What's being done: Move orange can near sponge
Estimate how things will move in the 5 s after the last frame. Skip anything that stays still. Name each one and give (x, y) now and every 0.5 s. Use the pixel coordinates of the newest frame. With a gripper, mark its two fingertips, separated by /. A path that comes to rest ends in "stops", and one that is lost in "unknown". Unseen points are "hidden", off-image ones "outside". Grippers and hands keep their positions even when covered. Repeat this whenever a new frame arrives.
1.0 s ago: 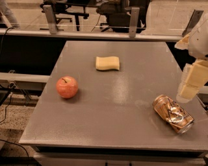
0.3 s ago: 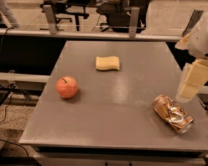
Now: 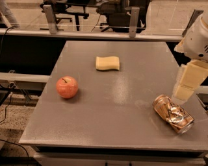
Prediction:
orange can: (173, 114) (173, 114) (173, 114) (173, 114) (173, 114) (173, 114) (173, 112) (168, 103) (163, 94) (156, 81) (147, 70)
robot gripper: (177, 102)/(176, 92) (171, 105)/(173, 95) (168, 111)/(173, 98) (167, 118)/(175, 102) (165, 127)/(177, 108) (167, 129)/(179, 111) (172, 125)/(178, 113) (168, 115)/(174, 103) (164, 105)/(170, 93) (156, 91)/(162, 80) (147, 79)/(153, 69)

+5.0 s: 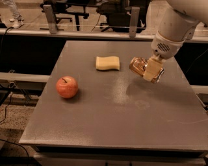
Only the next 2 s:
orange can: (147, 70) (142, 68) (139, 68) (136, 70) (132, 71)
robot gripper: (147, 79)/(153, 69) (143, 77)/(148, 67) (141, 77)/(146, 67) (137, 78)/(142, 68) (133, 79)/(137, 69)

